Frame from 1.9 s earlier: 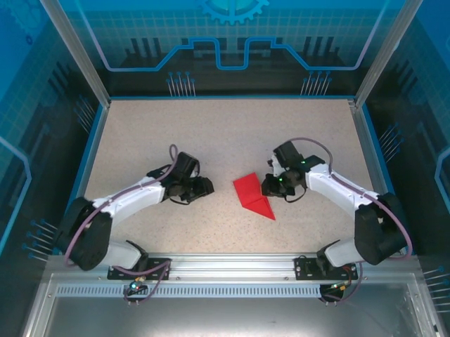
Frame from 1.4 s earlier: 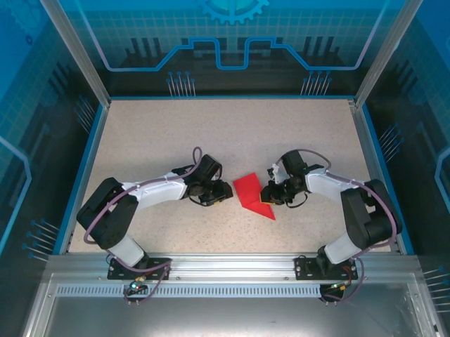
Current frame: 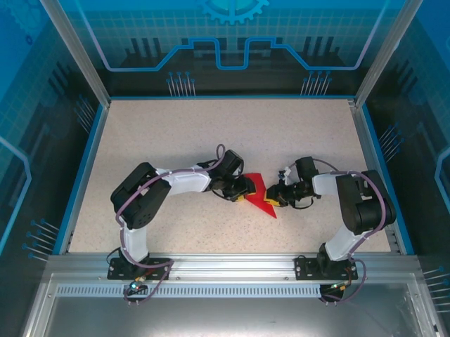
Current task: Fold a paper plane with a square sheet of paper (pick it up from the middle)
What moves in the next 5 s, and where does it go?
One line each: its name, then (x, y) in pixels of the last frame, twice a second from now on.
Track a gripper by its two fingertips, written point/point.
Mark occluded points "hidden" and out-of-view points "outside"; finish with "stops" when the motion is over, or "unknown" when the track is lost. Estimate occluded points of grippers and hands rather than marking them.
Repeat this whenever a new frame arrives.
red paper sheet: (257, 194) (255, 190) (250, 186) (248, 186) (248, 187) (247, 187) (246, 187) (245, 188) stops
robot's left gripper: (246, 197)/(254, 194) (252, 192)/(254, 192) (242, 185)/(242, 185) (241, 188)/(241, 188) (241, 188)/(241, 188) (241, 188)/(241, 188) (241, 188)/(241, 188) (238, 189)/(240, 187) (225, 178)/(235, 173) (231, 180)/(236, 178) (242, 186)/(246, 184)
robot's right gripper: (264, 199)/(266, 201) (263, 198)/(265, 200) (259, 197)/(263, 199) (249, 199)/(259, 195) (241, 205)/(250, 197) (246, 204)/(251, 199) (248, 201)/(250, 199) (248, 200)/(248, 200) (244, 202)/(244, 202) (244, 199)/(244, 199) (248, 200)/(248, 200)

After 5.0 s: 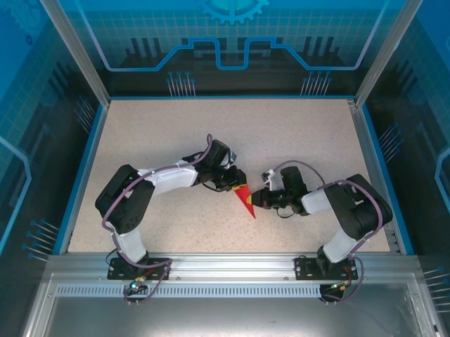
robot's left gripper: (242, 186)/(246, 184) (245, 189)/(249, 187) (246, 188)/(251, 186) (246, 187)/(250, 185) (245, 186)/(251, 184) (246, 183)/(252, 181) (248, 184)/(254, 181) stops

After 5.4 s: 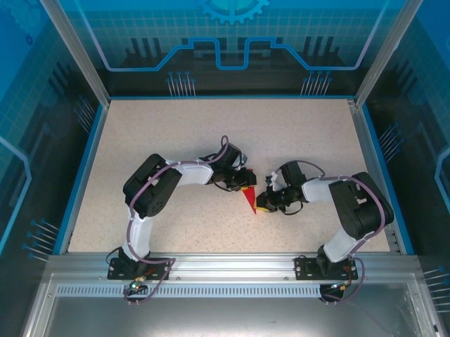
robot's right gripper: (255, 207)/(255, 207) (257, 205)/(258, 206) (249, 202)/(251, 203) (251, 209)/(252, 209) (255, 214)/(257, 215) (249, 199)/(251, 200) (249, 204)/(250, 205) (256, 214)/(257, 215) (254, 202)/(255, 203) stops

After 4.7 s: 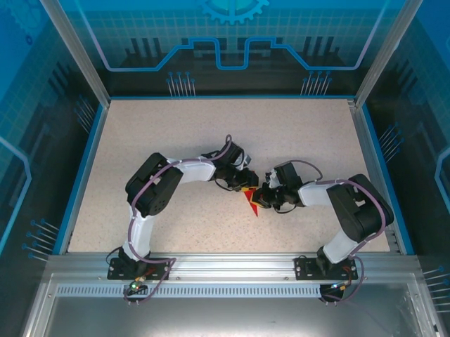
robot's left gripper: (251, 188)/(257, 186) (248, 181)/(251, 181) (246, 185)/(249, 184) (242, 178)/(245, 177) (228, 167)/(232, 165) (251, 171)/(254, 170) (248, 181)/(252, 180) stops
robot's right gripper: (252, 201)/(252, 201) (251, 202)/(251, 202) (252, 202)/(252, 202) (252, 202)/(252, 202) (252, 202)/(252, 202) (252, 202)/(252, 202) (252, 202)/(253, 202) (245, 197)/(247, 198) (252, 208)/(255, 210) (251, 201)/(253, 202) (249, 203)/(250, 204)

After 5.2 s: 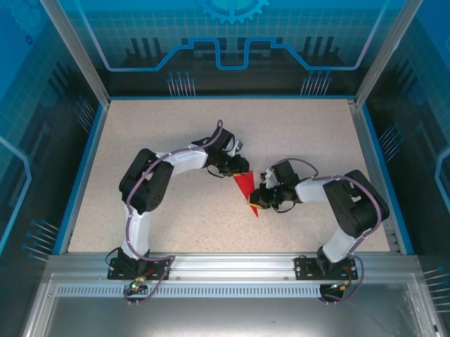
robot's left gripper: (243, 174)/(248, 172) (248, 180)/(251, 179) (239, 176)/(242, 175) (231, 167)/(236, 165) (252, 185)/(255, 184) (251, 186)/(254, 185) (251, 177)/(261, 174) (240, 184)/(253, 182) (237, 188)/(245, 187) (236, 190)/(241, 189) (236, 191)/(240, 190)
robot's right gripper: (249, 203)/(249, 203) (249, 203)/(249, 203) (249, 203)/(249, 203) (249, 203)/(249, 203) (249, 202)/(249, 203) (256, 220)/(258, 221) (267, 199)/(271, 201) (269, 194)/(275, 198) (260, 194)/(265, 198) (251, 192)/(258, 195) (246, 196)/(253, 198)

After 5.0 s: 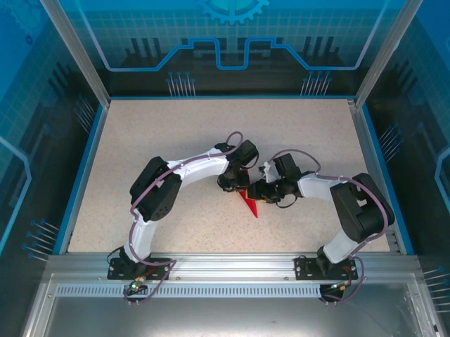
red paper sheet: (245, 190) (245, 190) (255, 177) stops
robot's left gripper: (236, 191)/(240, 190) (236, 191)/(239, 190) (231, 183)/(239, 182) (218, 183)/(226, 181) (215, 184)/(223, 182) (213, 182)/(221, 180) (202, 174)/(210, 171) (147, 174)/(171, 162) (130, 172)/(155, 163) (133, 161)/(157, 155) (141, 160)/(165, 157)
robot's right gripper: (246, 196)/(253, 198) (247, 201)/(250, 202) (255, 191)/(256, 191) (260, 185)/(263, 185) (259, 187)/(263, 187) (256, 186)/(260, 186) (255, 170)/(272, 169) (302, 157)/(330, 161) (307, 162)/(332, 163) (292, 161)/(316, 158) (292, 157)/(317, 155)

